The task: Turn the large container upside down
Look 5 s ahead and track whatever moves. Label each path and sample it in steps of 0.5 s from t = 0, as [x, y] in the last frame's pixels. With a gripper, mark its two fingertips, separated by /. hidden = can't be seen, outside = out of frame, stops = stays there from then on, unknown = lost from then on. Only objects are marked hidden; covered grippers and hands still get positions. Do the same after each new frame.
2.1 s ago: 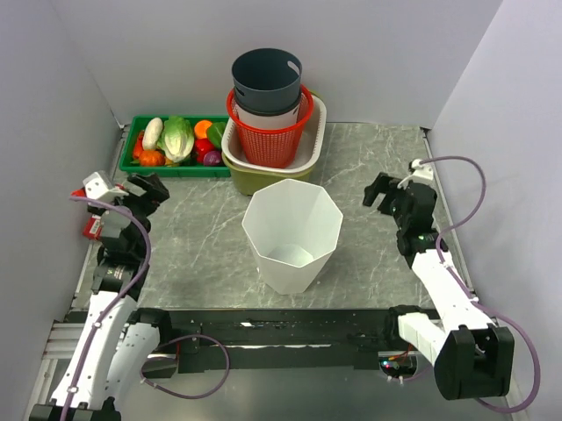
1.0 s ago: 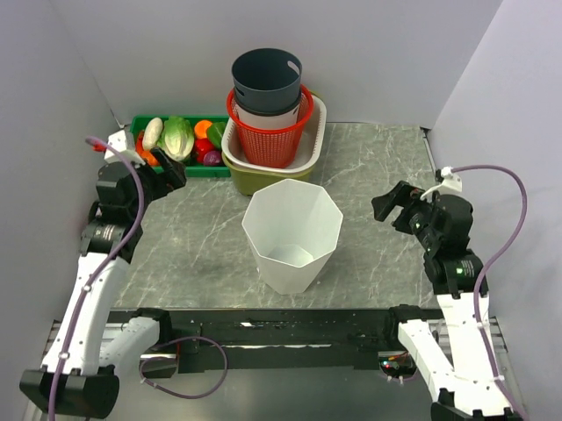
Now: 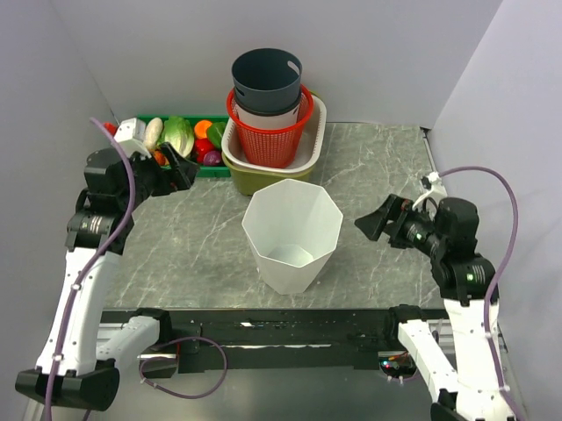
large white octagonal container: [292, 235] [292, 235] [292, 235] [292, 235] [292, 235] [293, 234] [288, 229] [291, 228] [298, 223] [301, 228] [301, 233]
robot's left gripper: [169, 171]/[198, 166] [173, 190]/[202, 188] [201, 187]/[225, 186] [233, 198]/[258, 202] [239, 213]/[264, 218] [254, 213]/[261, 214] [253, 213]/[253, 213] [253, 222]/[253, 222] [258, 225]/[258, 225] [260, 239]/[261, 238] [249, 258]/[258, 254]
robot's right gripper: [356, 220]/[381, 225] [353, 241]/[378, 244] [350, 242]/[370, 246] [347, 242]/[366, 245] [347, 247]/[366, 251] [346, 250]/[366, 256] [346, 251]/[365, 256] [344, 248]/[362, 253] [335, 241]/[355, 246] [319, 229]/[344, 232] [307, 224]/[335, 226]

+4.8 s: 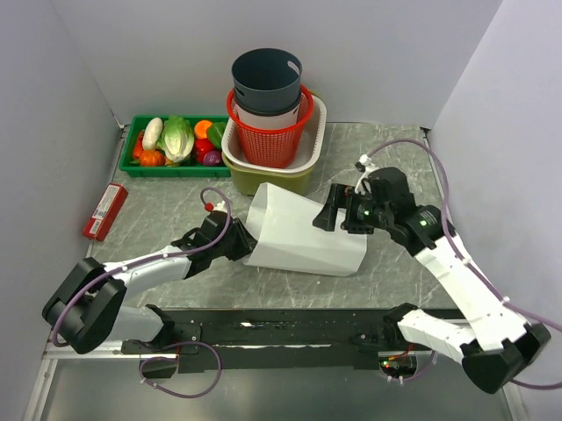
large white octagonal container: [303, 232] [300, 233] [296, 233] [292, 230] stops
robot's left gripper: [255, 249]/[260, 246] [244, 262]/[255, 257] [243, 257]/[256, 252] [230, 260]/[253, 252] [208, 264]/[235, 254] [195, 226]/[221, 215] [224, 221]/[250, 217] [232, 219]/[255, 215] [242, 214]/[253, 213] stops
robot's right gripper: [314, 222]/[340, 224] [302, 228]/[331, 227] [281, 248]/[312, 242] [281, 246]/[313, 240] [282, 245]/[313, 237] [283, 241]/[314, 234] [294, 237]/[324, 232] [327, 223]/[355, 228] [331, 216]/[354, 225] [329, 215]/[349, 225] [336, 215]/[347, 220]

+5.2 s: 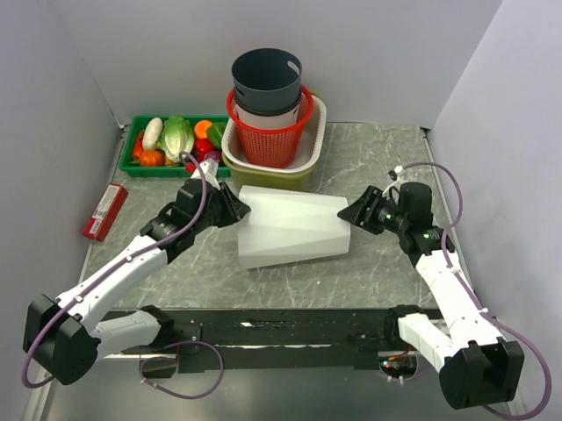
large white octagonal container: [292, 226] [292, 227] [293, 227] [310, 286] [313, 294] [313, 269] [309, 245] [309, 245] [309, 245] [309, 241] [313, 223]
robot's left gripper: [244, 211]/[249, 209] [241, 210]/[246, 208] [237, 212]/[242, 210] [250, 245]/[255, 244] [240, 247]/[254, 243] [232, 229]/[255, 224] [219, 230]/[247, 226] [182, 236]/[211, 228] [176, 229]/[206, 223] stops
robot's right gripper: [337, 213]/[348, 218] [336, 208]/[347, 213] [326, 197]/[339, 199] [287, 206]/[299, 206] [304, 198]/[326, 197] [357, 247]/[376, 230] [346, 270]/[366, 254] [340, 259]/[366, 255] [321, 266]/[349, 260] [274, 250]/[310, 255] [292, 232]/[323, 245]

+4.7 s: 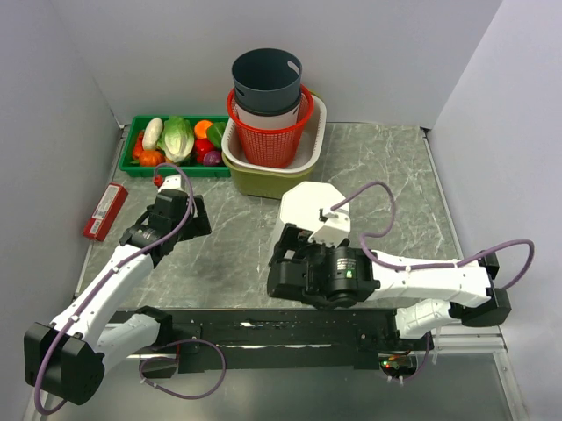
large white octagonal container: [309, 239] [317, 209] [331, 201] [344, 193] [357, 184] [366, 176] [379, 168] [382, 166] [384, 155] [391, 137] [401, 124]
robot's left gripper: [176, 229]/[206, 223] [178, 229]/[208, 224] [180, 229]/[210, 224] [184, 229]/[213, 224] [185, 227]/[214, 223] [186, 229]/[215, 225] stops
robot's right gripper: [278, 244]/[313, 252] [299, 217]/[328, 234] [353, 199]/[374, 224] [325, 208]/[349, 225] [289, 204]/[316, 220] [328, 181]/[352, 200] [357, 176]/[380, 194] [344, 184]/[364, 201] [353, 166]/[374, 185] [377, 148]/[396, 168] [394, 138]/[412, 159]

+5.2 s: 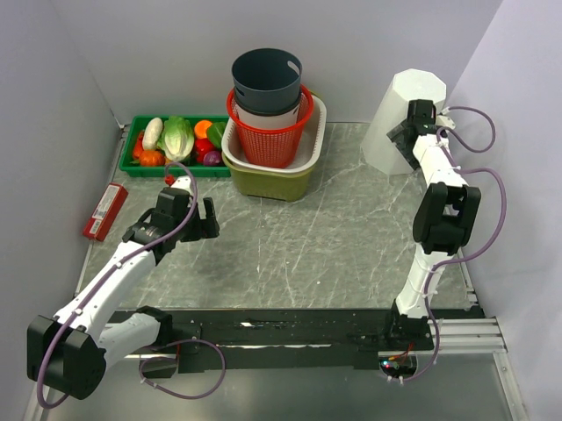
robot's right gripper: [396, 143]/[413, 164] [393, 149]/[410, 170] [377, 154]/[394, 175] [393, 134]/[410, 155] [392, 135]/[410, 157] [379, 116]/[395, 139] [393, 125]/[408, 148] [377, 144]/[396, 164] [311, 146]/[334, 160] [293, 161]/[318, 172] [298, 178]/[324, 187]

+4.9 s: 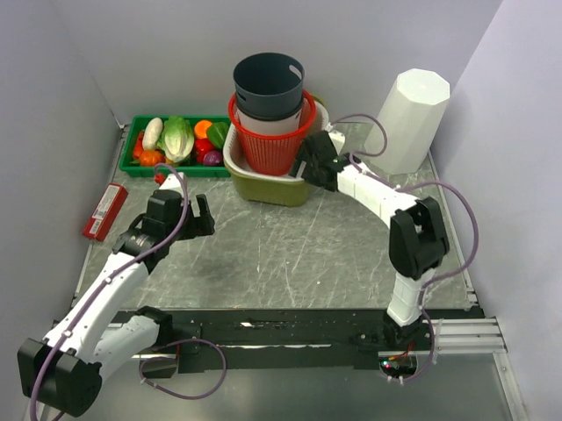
olive green tub: [276, 154] [281, 180] [264, 209] [265, 215] [266, 221] [264, 220] [249, 216] [242, 214] stops
white perforated basket: [276, 140] [281, 167] [263, 199] [264, 207] [265, 214] [263, 213] [248, 208] [241, 206] stops
red mesh basket: [271, 130] [278, 154] [258, 185] [257, 193] [257, 201] [255, 200] [238, 195] [231, 192] stops
dark grey bucket: [269, 91] [278, 118] [254, 150] [253, 158] [252, 166] [249, 165] [232, 160] [224, 158] stops
light grey bucket: [270, 117] [277, 144] [256, 177] [255, 186] [255, 194] [252, 193] [236, 188] [228, 185] stops
robot's left gripper: [183, 224]/[212, 221] [176, 221]/[206, 216] [170, 220]/[200, 214] [165, 218]/[196, 211] [164, 218]/[195, 210] [163, 218]/[193, 209] [154, 217]/[185, 207] [146, 217]/[176, 205] [150, 216]/[181, 205] stops
robot's right gripper: [296, 175]/[322, 184] [293, 204]/[322, 206] [283, 233]/[312, 227] [296, 241]/[325, 230] [327, 226]/[356, 228] [299, 228]/[322, 232] [272, 217]/[293, 222] [284, 204]/[309, 208] [278, 155]/[301, 157] [255, 135]/[274, 139] [248, 134]/[263, 139]

